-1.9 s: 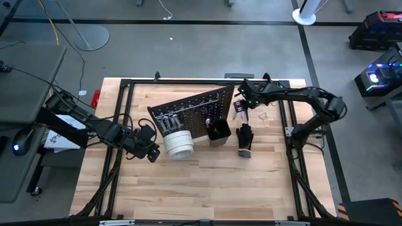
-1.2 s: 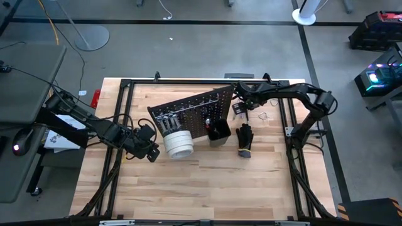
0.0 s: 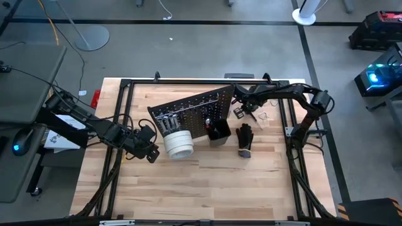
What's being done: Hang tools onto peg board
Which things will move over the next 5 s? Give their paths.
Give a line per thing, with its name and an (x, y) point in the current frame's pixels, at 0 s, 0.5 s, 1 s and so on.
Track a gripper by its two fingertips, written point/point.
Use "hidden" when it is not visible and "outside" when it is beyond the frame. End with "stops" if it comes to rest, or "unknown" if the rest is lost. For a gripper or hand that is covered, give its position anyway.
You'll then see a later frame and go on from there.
red and black screwdriver: (254, 117) (254, 116) (244, 112) (230, 118) (218, 125) stops
robot's right gripper: (248, 115)/(249, 114) (249, 108)/(250, 107) (246, 99)/(246, 99) (228, 112)/(229, 111) (224, 114)/(231, 108) (241, 112)/(246, 108) (242, 103)/(248, 102) (242, 115)/(243, 108) (237, 103)/(237, 97) (230, 92)/(230, 92) (228, 97)/(228, 97)

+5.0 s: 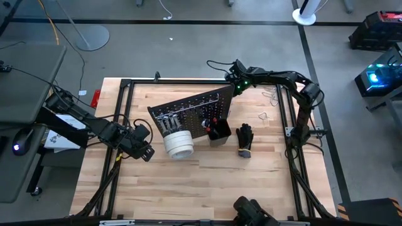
light purple pen: (231, 109) (234, 109) (236, 110) (236, 111) (236, 113) (235, 115) (238, 124) (240, 129) stops
slim silver metal tool: hidden hidden (251, 114) (256, 120) (258, 121) (258, 121) (259, 121) hidden hidden hidden hidden
black work glove: (245, 140) (245, 140) (245, 140) (245, 140) (245, 140) (245, 140) (246, 142) (247, 146) (251, 154) (254, 158) (254, 158)
robot's left gripper: (151, 146)/(151, 146) (151, 145)/(151, 145) (152, 143)/(152, 143) (152, 142)/(152, 142) (153, 142)/(153, 142) (153, 140)/(153, 140) stops
robot's right gripper: (228, 97)/(228, 97) (229, 103)/(229, 103) (243, 113)/(243, 113) (242, 111)/(242, 111) (227, 103)/(227, 103) (225, 113)/(225, 113) (243, 127)/(243, 127) (242, 132)/(242, 132) (250, 151)/(250, 151) (240, 131)/(240, 130) (239, 134)/(238, 127)

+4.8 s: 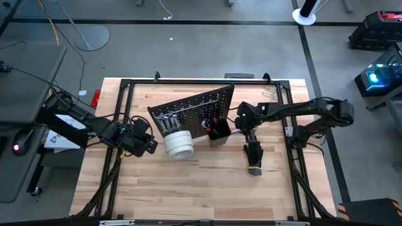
light purple pen: (240, 129) (239, 128) (239, 127) (239, 127) (241, 127) (245, 129) (251, 130) (253, 133) stops
robot's right gripper: (239, 133)/(238, 127) (243, 137)/(241, 132) (243, 132)/(243, 132) (243, 126)/(243, 126) (235, 126)/(236, 121) (242, 131)/(242, 128) (244, 130)/(244, 130) (252, 129)/(252, 128) (251, 136)/(251, 134) (245, 139)/(246, 131) (245, 139)/(245, 138)

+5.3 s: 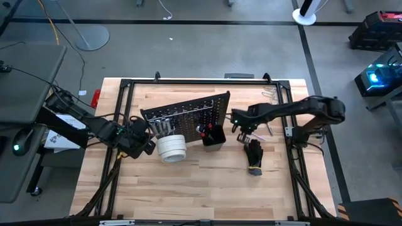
light purple pen: (255, 135) (254, 136) (240, 130) (229, 131) (217, 131) (206, 132) stops
slim silver metal tool: (268, 126) (268, 126) (268, 126) (268, 126) (268, 126) (268, 126) (268, 125) (268, 125) (266, 125) (261, 127) (247, 133)
robot's right gripper: (243, 131)/(243, 131) (245, 124)/(245, 124) (242, 117)/(242, 117) (226, 116)/(226, 116) (218, 124)/(221, 118) (237, 153)/(241, 145) (258, 141)/(266, 139) (266, 126)/(274, 124) (266, 132)/(271, 131) (261, 131)/(261, 131) (247, 140)/(247, 140)

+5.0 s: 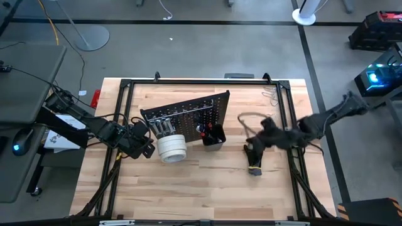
slim silver metal tool: (247, 133) (234, 128) (218, 131) (215, 134) stops
robot's right gripper: (247, 140)/(247, 140) (231, 127)/(231, 126) (216, 131)/(216, 130) (210, 140)/(216, 131) (248, 167)/(256, 162) (253, 165)/(263, 164) (250, 165)/(260, 162) (247, 171)/(262, 170) (249, 159)/(265, 159) (249, 158)/(264, 159) (253, 154)/(267, 154)

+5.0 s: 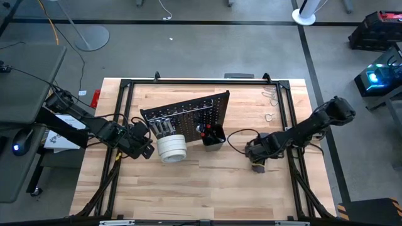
black work glove: (258, 156) (251, 151) (240, 133) (224, 131) (208, 129) (206, 131) (210, 133) (213, 133) (213, 132) stops
robot's right gripper: (253, 154)/(267, 154) (250, 152)/(250, 151) (234, 131)/(234, 131) (214, 121)/(214, 121) (206, 124)/(209, 122) (203, 131)/(211, 123) (205, 137)/(212, 128) (210, 134)/(216, 125) (208, 135)/(214, 124) (208, 131)/(214, 123) (216, 132)/(222, 127)

